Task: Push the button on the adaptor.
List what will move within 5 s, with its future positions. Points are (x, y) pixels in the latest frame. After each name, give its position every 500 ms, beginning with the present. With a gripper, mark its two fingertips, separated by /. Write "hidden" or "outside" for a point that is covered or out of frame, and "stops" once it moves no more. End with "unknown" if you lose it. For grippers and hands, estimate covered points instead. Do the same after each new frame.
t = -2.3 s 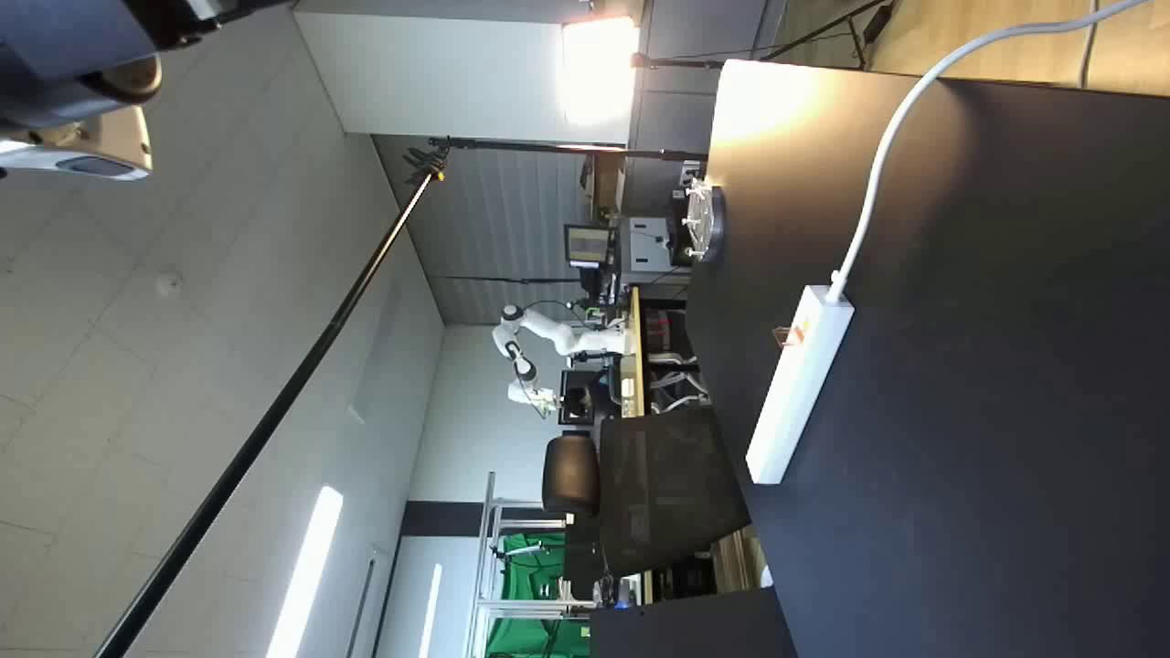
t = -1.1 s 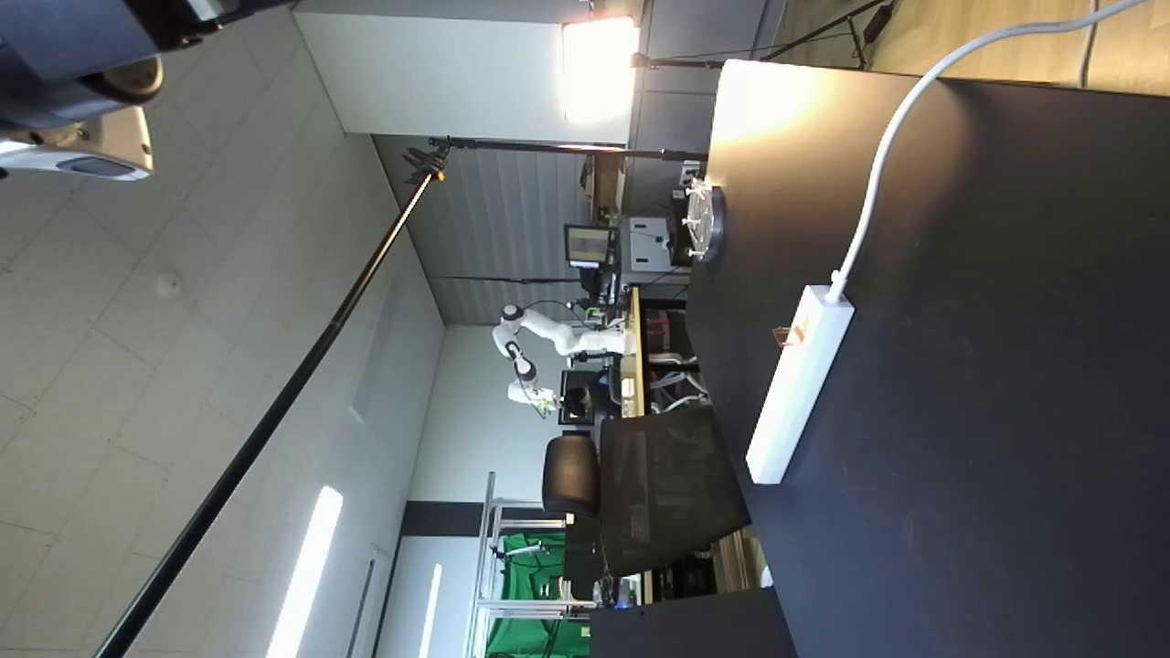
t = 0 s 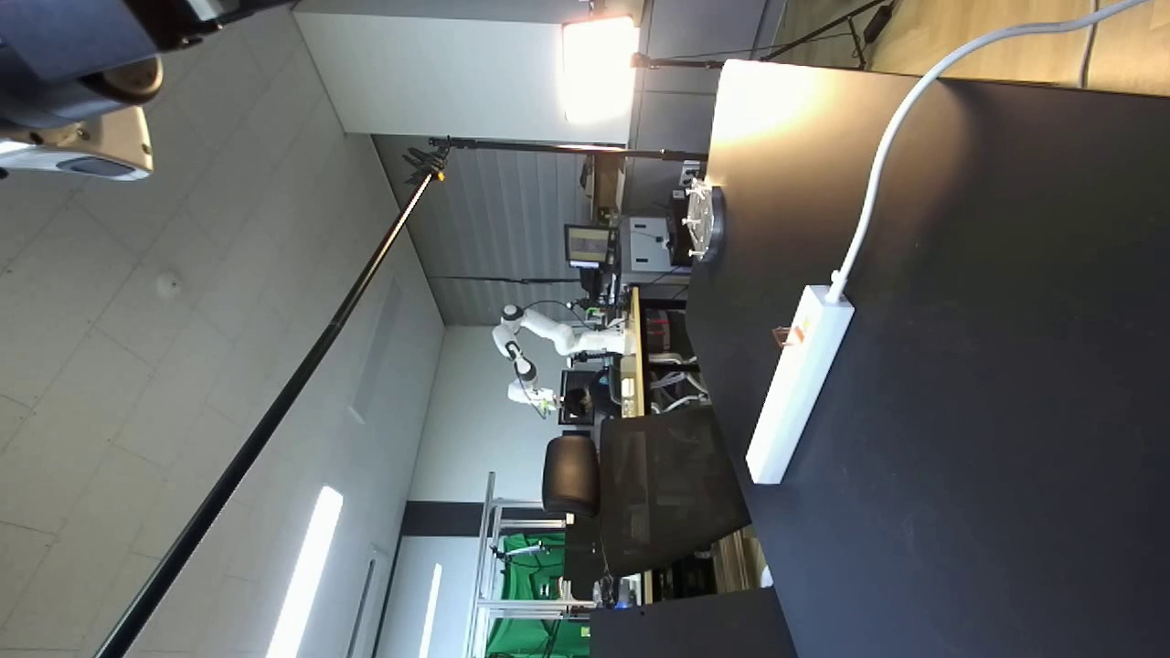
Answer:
black robot gripper: outside outside outside (455, 104)/(443, 147) (517, 175)/(513, 207) (580, 245)/(582, 268) (595, 260)/(597, 280) (599, 261)/(599, 280) (642, 269)/(639, 284) (694, 279)/(689, 289) (742, 287)/(736, 294)

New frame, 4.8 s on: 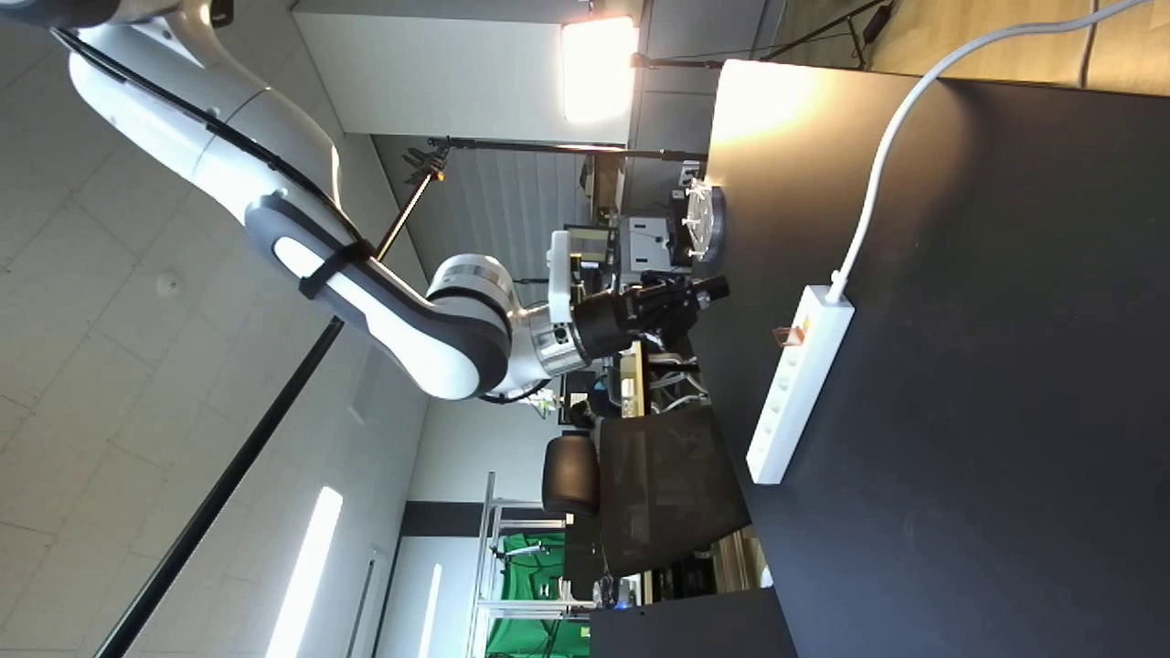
black robot gripper: (726, 285)/(718, 292) (766, 292)/(761, 297) (799, 311)/(795, 314) (802, 326)/(798, 328) (804, 327)/(800, 328) (800, 323)/(796, 324) (804, 319)/(801, 322) (807, 322)/(804, 324) (810, 325)/(806, 325) (813, 328)/(809, 325) (768, 338)/(764, 335)

